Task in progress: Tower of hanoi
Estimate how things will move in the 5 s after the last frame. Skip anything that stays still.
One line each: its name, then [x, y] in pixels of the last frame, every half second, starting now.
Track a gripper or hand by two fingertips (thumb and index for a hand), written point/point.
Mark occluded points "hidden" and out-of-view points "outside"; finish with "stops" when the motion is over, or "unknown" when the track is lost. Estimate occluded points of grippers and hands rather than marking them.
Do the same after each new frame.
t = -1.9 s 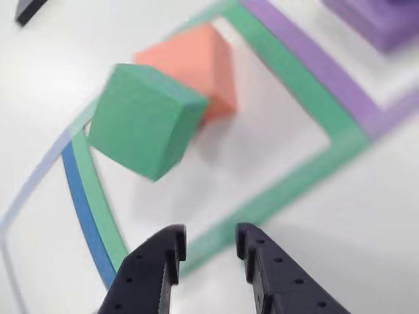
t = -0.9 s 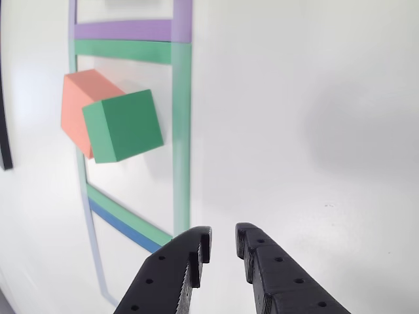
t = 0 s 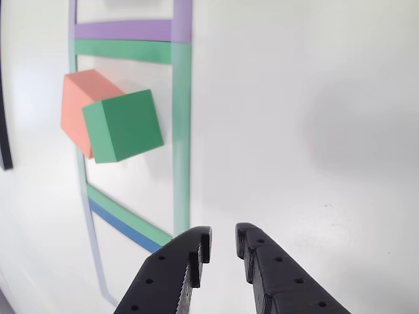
green block: [123, 126] [123, 126] [96, 164] [68, 201] [75, 135] [71, 143] stops
orange block: [96, 113] [96, 113] [101, 121] [107, 130] [107, 130] [101, 136] [102, 134] stops
human hand: outside outside outside [79, 152]/[63, 250] [60, 100]/[80, 181] [94, 92]/[94, 194] [93, 88]/[90, 190] [93, 86]/[88, 187] outside outside outside

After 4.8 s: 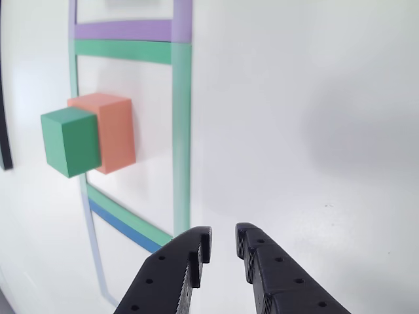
green block: [71, 141] [71, 141] [120, 120] [234, 165] [141, 130] [53, 162] [6, 214] hidden hidden hidden hidden
orange block: [103, 132] [103, 132] [150, 117] [245, 169] [151, 135] [63, 167] [9, 219] [2, 269] [3, 276] [2, 298] [2, 302]
small blue cube: hidden hidden hidden [342, 84] [250, 68] [172, 99] [128, 145] [122, 184] [149, 198] [166, 229] [178, 236]
large purple block: hidden hidden hidden [338, 92] [247, 74] [171, 107] [128, 154] [123, 198] [149, 216] [163, 245] [171, 252]
black robot gripper: [207, 228]/[240, 224] [207, 228]/[240, 224] [207, 228]/[240, 224] [207, 228]/[240, 224] [207, 228]/[240, 224] [131, 227]/[240, 224] [93, 227]/[240, 224] [91, 228]/[240, 224] [91, 228]/[240, 224] [91, 228]/[240, 224] [110, 226]/[240, 224]

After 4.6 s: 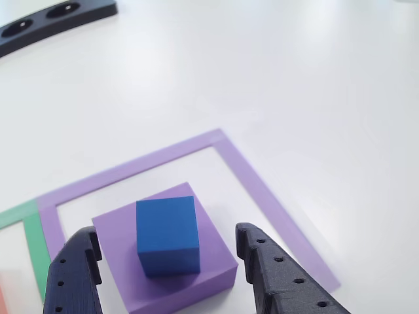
green block: hidden hidden hidden hidden [26, 268] [92, 195] [188, 142] [208, 162] [197, 261] [194, 278] [196, 280]
orange block: [1, 304] [2, 301] [2, 298] [16, 289] [33, 278] [102, 199] [189, 149] [207, 170] [197, 274] [196, 295] [198, 299]
small blue cube: [168, 236] [180, 236] [191, 236] [198, 237] [202, 240] stops
large purple block: [165, 252] [172, 252] [180, 251] [184, 244] [188, 236] [234, 168] [301, 145] [333, 176] [363, 263] [379, 280] [392, 288]
black robot gripper: [91, 228]/[240, 224] [115, 226]/[240, 224] [138, 225]/[240, 224] [152, 225]/[240, 224] [163, 225]/[241, 224] [167, 225]/[241, 224] stops

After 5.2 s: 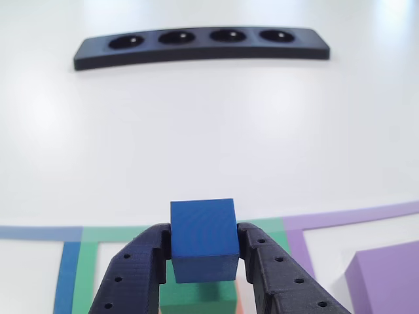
green block: [198, 282] [206, 279] [204, 293] [203, 306] [164, 259] [97, 196] [24, 184] hidden hidden hidden hidden
orange block: [199, 302] [206, 300] hidden hidden hidden [103, 201] [34, 188] hidden hidden hidden hidden
small blue cube: [204, 241] [204, 241] [203, 269] [203, 297] [159, 254] [86, 189] [10, 178] hidden hidden hidden hidden
large purple block: [397, 293] [405, 292] [396, 300] [387, 308] [321, 246] [225, 162] [143, 130] [109, 191] [96, 214] [113, 184] [121, 190]
black robot gripper: [167, 225]/[241, 224] [167, 225]/[241, 224] [144, 225]/[241, 224] [121, 226]/[240, 224] [156, 227]/[240, 224] [179, 227]/[240, 224] [103, 226]/[240, 224] [44, 239]/[240, 224] [7, 247]/[240, 224] [3, 247]/[240, 224] [1, 250]/[240, 224]

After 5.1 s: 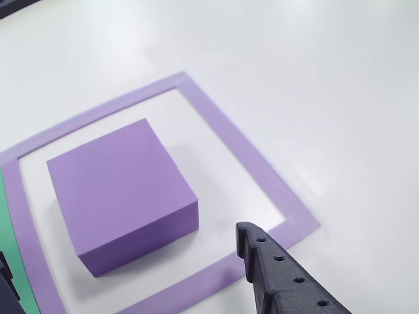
green block: hidden hidden hidden hidden hidden hidden [25, 288] [137, 219] [234, 189] [309, 205] [382, 211]
orange block: hidden hidden hidden hidden hidden hidden [33, 288] [142, 222] [233, 195] [301, 212] [366, 224]
small blue cube: hidden hidden hidden hidden hidden hidden hidden hidden [237, 181] [315, 195] [387, 192]
large purple block: [123, 197] [117, 207] [111, 230] [148, 228] [165, 210] stops
black robot gripper: [0, 252]/[240, 224] [0, 252]/[240, 224] [1, 248]/[240, 224] [35, 237]/[240, 224] [82, 228]/[247, 224] stops

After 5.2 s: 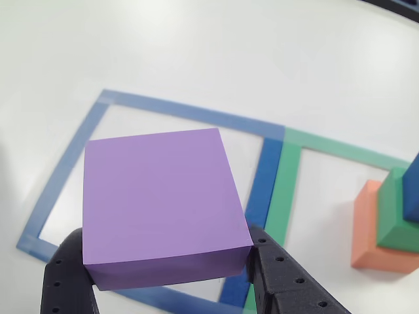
green block: [411, 213] hidden hidden hidden hidden hidden [306, 239] [198, 122] [150, 141] [127, 203] [116, 241]
orange block: [392, 228] [414, 258] [418, 281] hidden hidden hidden [296, 243] [198, 130] [154, 150] [134, 215] [125, 258]
small blue cube: [416, 191] hidden hidden hidden hidden hidden [315, 234] [197, 114] [144, 130] [118, 187] [105, 218]
large purple block: [165, 210] [165, 210] [165, 210] [165, 210] [162, 230] [151, 312] [116, 228] [67, 150] [18, 189] [3, 247] hidden
black robot gripper: [82, 229]/[247, 224] [82, 229]/[247, 224] [82, 229]/[247, 224] [82, 229]/[247, 224] [46, 235]/[241, 224] [92, 228]/[240, 224] [205, 228]/[240, 224] [205, 228]/[240, 224] [115, 227]/[240, 224] [72, 230]/[240, 224] [64, 232]/[240, 224]

